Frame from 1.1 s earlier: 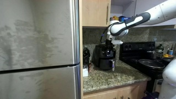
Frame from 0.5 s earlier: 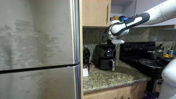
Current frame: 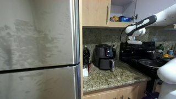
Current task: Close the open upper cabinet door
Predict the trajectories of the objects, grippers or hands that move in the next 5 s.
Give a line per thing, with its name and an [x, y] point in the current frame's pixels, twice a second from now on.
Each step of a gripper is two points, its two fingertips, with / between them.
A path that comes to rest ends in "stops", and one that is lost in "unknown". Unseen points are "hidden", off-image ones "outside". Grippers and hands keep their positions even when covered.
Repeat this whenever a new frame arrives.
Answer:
gripper: [130, 55]/[123, 54] [145, 56]/[137, 54] [148, 59]/[139, 57] [158, 65]/[148, 62] [167, 68]/[156, 63] [168, 61]/[161, 56] [172, 57]/[165, 51] outside/[173, 39] outside/[175, 33] outside outside

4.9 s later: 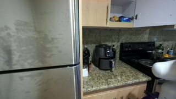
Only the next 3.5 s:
wooden cabinet door with metal handle: [156, 12] [155, 12] [152, 12] [144, 12] [137, 12] [131, 13] [127, 13] [125, 13]
gripper: outside [174, 15]/outside [169, 14]/[170, 4] [152, 20]/[150, 10] [144, 25]/[140, 17] [138, 22]/[135, 14] [124, 16]/[123, 8] [123, 19]/[120, 13]

